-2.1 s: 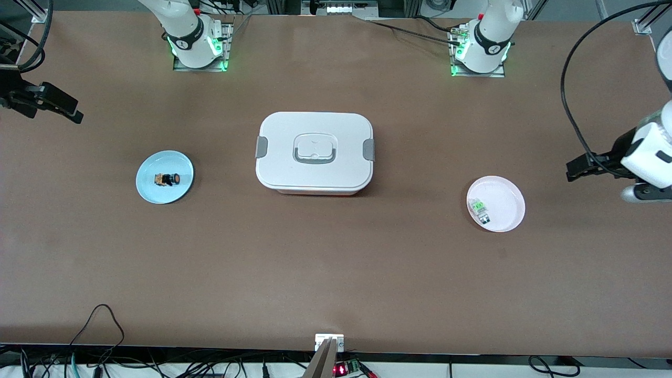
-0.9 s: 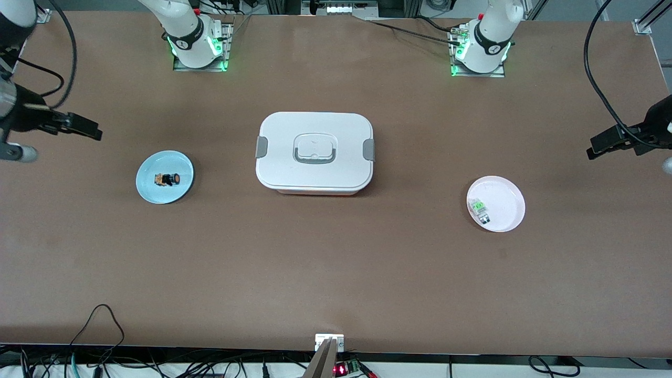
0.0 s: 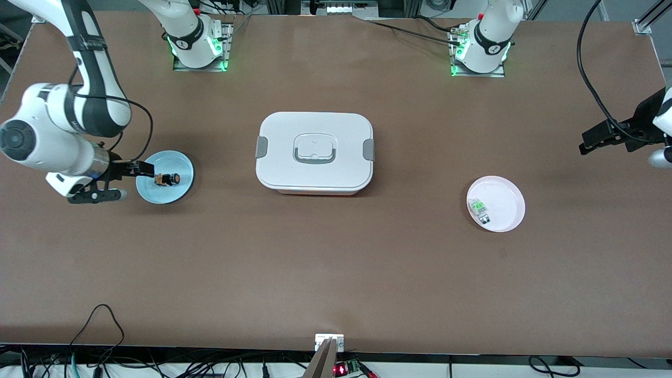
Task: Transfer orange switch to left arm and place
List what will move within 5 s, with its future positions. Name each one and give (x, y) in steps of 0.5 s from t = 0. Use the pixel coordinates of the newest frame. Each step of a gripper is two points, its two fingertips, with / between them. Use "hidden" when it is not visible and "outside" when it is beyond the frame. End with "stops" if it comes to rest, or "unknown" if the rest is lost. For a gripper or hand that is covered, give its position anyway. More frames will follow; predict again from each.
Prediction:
orange and black switch: (167, 180) (167, 180) (167, 180) (166, 181) (162, 184) (165, 192) (222, 178) (288, 148) (339, 116) (374, 94) (376, 93)
robot's left gripper: (583, 150)/(625, 148) (584, 151)/(626, 149) (584, 153)/(626, 150) (582, 153)/(624, 151) (577, 152)/(619, 150) (556, 138)/(591, 139) (548, 134)/(563, 137) (532, 136)/(534, 133) (477, 143)/(482, 136) (453, 140)/(452, 126) (415, 122)/(420, 115)
robot's right gripper: (120, 177)/(151, 175) (143, 181)/(170, 177) (150, 180)/(176, 176) (156, 180)/(175, 177) (151, 190)/(171, 184) (155, 197)/(175, 184) (213, 193)/(228, 171) (282, 166)/(293, 138) (348, 129)/(362, 96) (365, 113)/(381, 79) (366, 113)/(382, 79)

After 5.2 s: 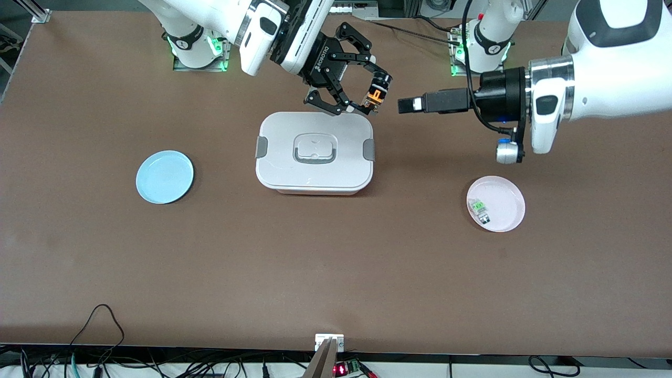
orange and black switch: (377, 92) (378, 92) (381, 91) (389, 84) (396, 77) (397, 77) (398, 76) (419, 86) (456, 110) (494, 138) (514, 167)
robot's left gripper: (404, 104)/(415, 106) (386, 79)/(403, 88) (375, 97)/(389, 103) (385, 101)/(393, 102) (391, 95)/(398, 97) (390, 85)/(396, 87) (390, 83)/(394, 85) (405, 88)/(408, 89) (447, 117)/(449, 116) (479, 152)/(489, 150) (516, 168)/(530, 166)
robot's right gripper: (368, 111)/(383, 78) (368, 113)/(384, 80) (371, 112)/(387, 79) (379, 105)/(396, 71) (388, 95)/(407, 61) (388, 97)/(407, 63) (388, 97)/(408, 62) (387, 97)/(411, 56) (382, 102)/(409, 55) (321, 162)/(349, 126) (236, 195)/(264, 170)

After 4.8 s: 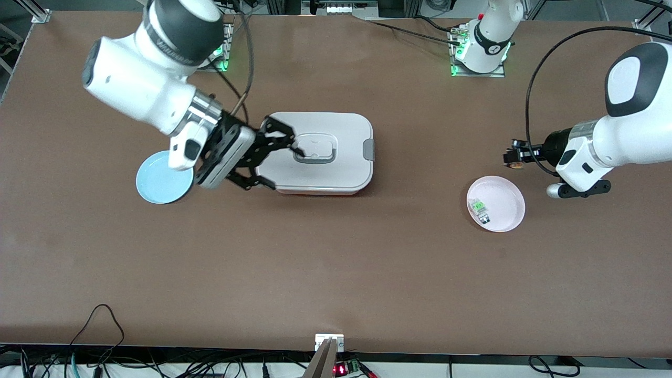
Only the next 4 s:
orange and black switch: (514, 154) (514, 184) (511, 205) (505, 211) stops
robot's left gripper: (507, 158)/(520, 156) (512, 187)/(526, 186) (506, 210)/(518, 208) (497, 213)/(509, 212) (512, 219)/(542, 216) (557, 191)/(596, 186) (549, 148)/(592, 146) (570, 128)/(614, 127) (569, 130)/(613, 130)
robot's right gripper: (274, 186)/(301, 156) (187, 194)/(216, 175) (127, 175)/(163, 168) (97, 147)/(137, 149) (77, 127)/(120, 129) (70, 126)/(114, 127) (63, 124)/(106, 127) (54, 122)/(96, 126) (54, 122)/(97, 126)

